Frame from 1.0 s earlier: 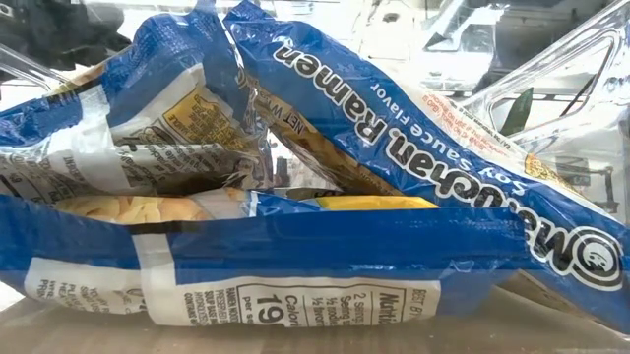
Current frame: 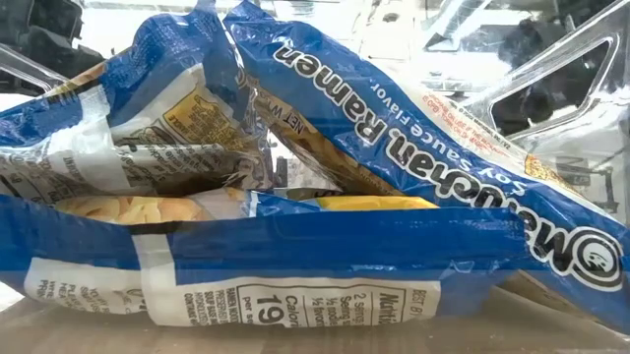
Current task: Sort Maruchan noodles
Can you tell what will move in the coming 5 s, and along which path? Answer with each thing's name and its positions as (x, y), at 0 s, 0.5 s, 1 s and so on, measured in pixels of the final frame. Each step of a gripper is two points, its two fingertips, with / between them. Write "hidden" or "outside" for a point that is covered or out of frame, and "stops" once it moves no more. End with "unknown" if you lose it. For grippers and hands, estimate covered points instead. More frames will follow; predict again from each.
robot's right gripper: (449, 120)/(449, 121) (478, 130)/(478, 130) (491, 154)/(491, 154) (490, 155)/(489, 156) (491, 93)/(490, 96) stops

